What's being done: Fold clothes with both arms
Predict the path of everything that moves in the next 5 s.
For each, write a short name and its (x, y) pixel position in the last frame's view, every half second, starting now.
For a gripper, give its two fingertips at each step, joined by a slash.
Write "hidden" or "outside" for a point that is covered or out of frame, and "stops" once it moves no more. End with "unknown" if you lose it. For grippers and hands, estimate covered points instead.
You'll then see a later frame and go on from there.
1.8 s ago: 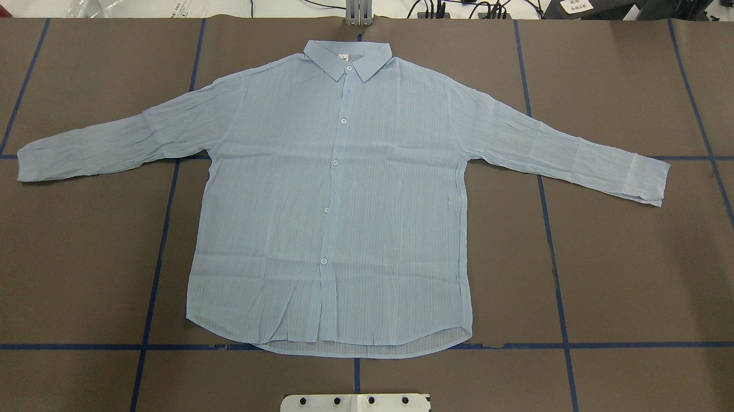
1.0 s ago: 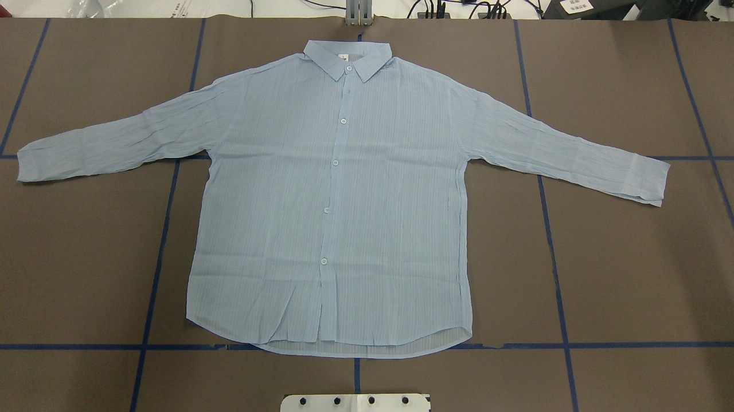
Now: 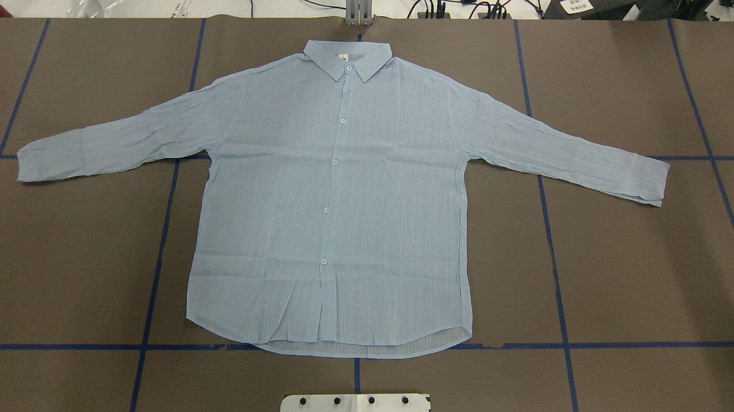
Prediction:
light blue shirt: (335, 195) (335, 195) (335, 195) (335, 195) (335, 195) (335, 195) (335, 195) (335, 195) (329, 195) (321, 196) (316, 197)
robot's right gripper: outside outside (715, 164)/outside (657, 157)/(690, 153) (648, 162)/(678, 157) (648, 167)/(673, 163) (655, 164)/(657, 164) (642, 148)/(642, 148) (588, 118)/(588, 118) (460, 101)/(461, 101) (376, 88)/(376, 88)

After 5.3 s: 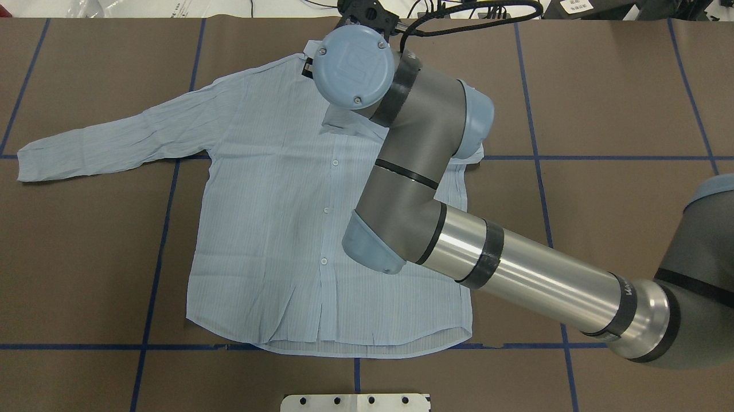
robot's left gripper: outside outside outside outside outside outside outside (0, 150)/(28, 153) (16, 155)/(41, 157) (21, 165)/(46, 168) (14, 174)/(40, 176)
robot's right gripper: (339, 87)/(339, 87) (292, 89)/(292, 89) (259, 77)/(278, 85) (246, 72)/(287, 90) (324, 69)/(372, 82) (487, 87)/(538, 88) (611, 117)/(657, 109) (673, 134)/(716, 125) (680, 137)/(723, 128) stops

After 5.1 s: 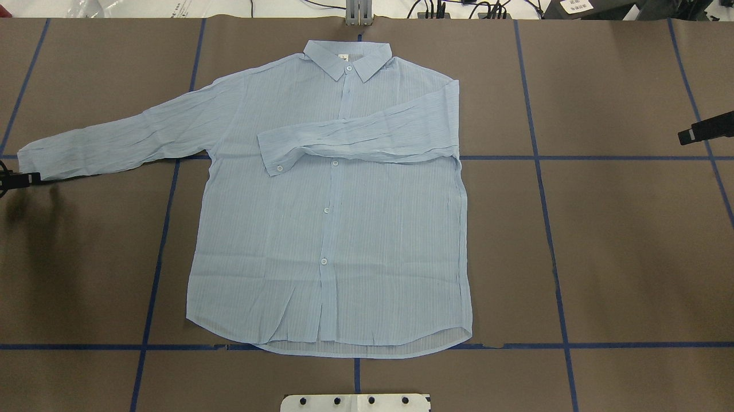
light blue shirt: (313, 198) (313, 198) (314, 198) (315, 198) (316, 198) (322, 199) (328, 201) (333, 204) stops
robot's left gripper: (14, 174)/(40, 177) (19, 175)/(41, 178) (24, 177)/(42, 179) (37, 176)/(37, 176) (69, 155)/(69, 155) (136, 116)/(136, 116) (259, 90)/(259, 90) (343, 94)/(343, 93) (378, 127)/(383, 126) (382, 144)/(418, 142) (335, 161)/(376, 165)
robot's right gripper: (682, 138)/(725, 130) (682, 139)/(725, 130) (682, 139)/(726, 130) (682, 139)/(726, 131) (682, 139)/(726, 131) (682, 139)/(725, 131) (681, 140)/(725, 132) (682, 141)/(726, 133) (683, 142)/(726, 135) (679, 139)/(723, 134) (611, 153)/(654, 155)

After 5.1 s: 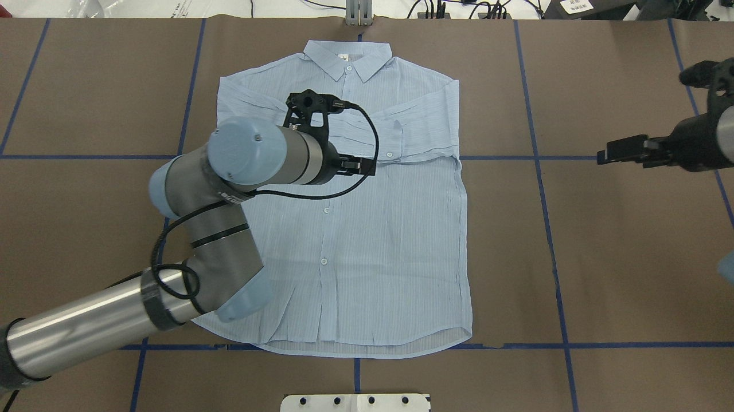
robot's left gripper: (327, 164)/(368, 169) (254, 194)/(296, 204) (191, 244)/(233, 251) (176, 286)/(216, 289) (187, 303)/(205, 303) (190, 305)/(202, 305) (192, 309)/(198, 309) (198, 310)/(199, 310) (203, 308)/(204, 308) (207, 303)/(207, 303) (207, 303)/(208, 303)
robot's right gripper: (599, 159)/(642, 162) (514, 228)/(557, 235) (491, 277)/(537, 283) (487, 281)/(534, 288) (487, 283)/(534, 289) (486, 284)/(533, 290) (486, 285)/(533, 291) (485, 291)/(532, 297) (480, 303)/(520, 310) (467, 312)/(499, 319) (449, 317)/(479, 324)

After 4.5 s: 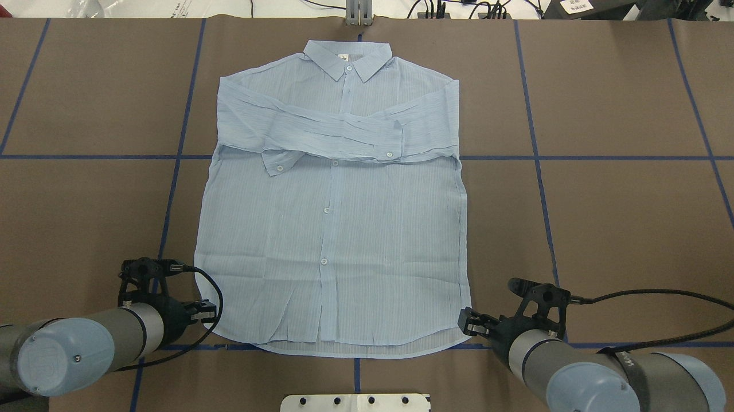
light blue shirt: (335, 205) (335, 205) (335, 205) (335, 205) (335, 205) (343, 224) (351, 256) (346, 275) (343, 247) (341, 218) (341, 214)
robot's left gripper: (207, 303)/(207, 303) (207, 303)/(208, 303) (207, 302)/(207, 302) (206, 301)/(206, 301) (205, 302)/(206, 302) (215, 310)/(215, 310) (191, 367)/(191, 367) (185, 354)/(185, 354) (226, 246)/(226, 246) (223, 174)/(224, 174) (219, 157)/(219, 157)
robot's right gripper: (467, 312)/(498, 319) (449, 318)/(479, 324) (455, 325)/(481, 330) (462, 329)/(476, 331) (468, 327)/(469, 328) (491, 325)/(491, 325) (528, 359)/(528, 359) (519, 341)/(519, 341) (480, 258)/(481, 258) (455, 188)/(455, 188) (444, 168)/(444, 168)

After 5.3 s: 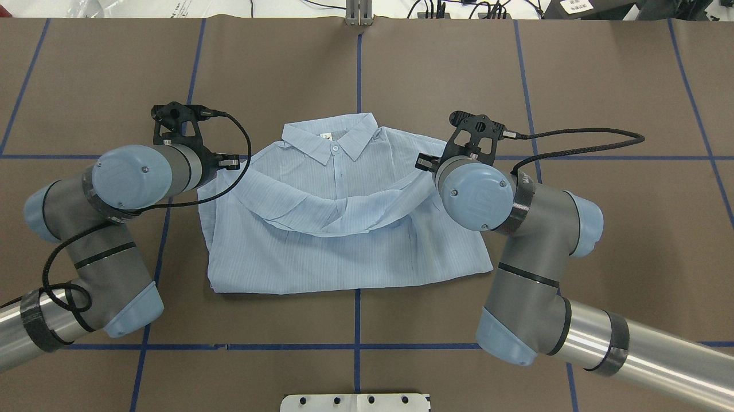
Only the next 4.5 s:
robot's left gripper: (223, 159)/(223, 159) (218, 145)/(218, 145) (216, 142)/(216, 142) (208, 144)/(209, 145) (180, 151)/(214, 161) (181, 205)/(220, 210) (203, 251)/(238, 255) (214, 266)/(236, 268) (215, 270)/(236, 272) (224, 268)/(228, 269)
robot's right gripper: (447, 162)/(447, 162) (460, 141)/(461, 141) (467, 141)/(467, 141) (466, 141)/(471, 143) (454, 135)/(494, 146) (456, 137)/(500, 148) (454, 140)/(498, 150) stops

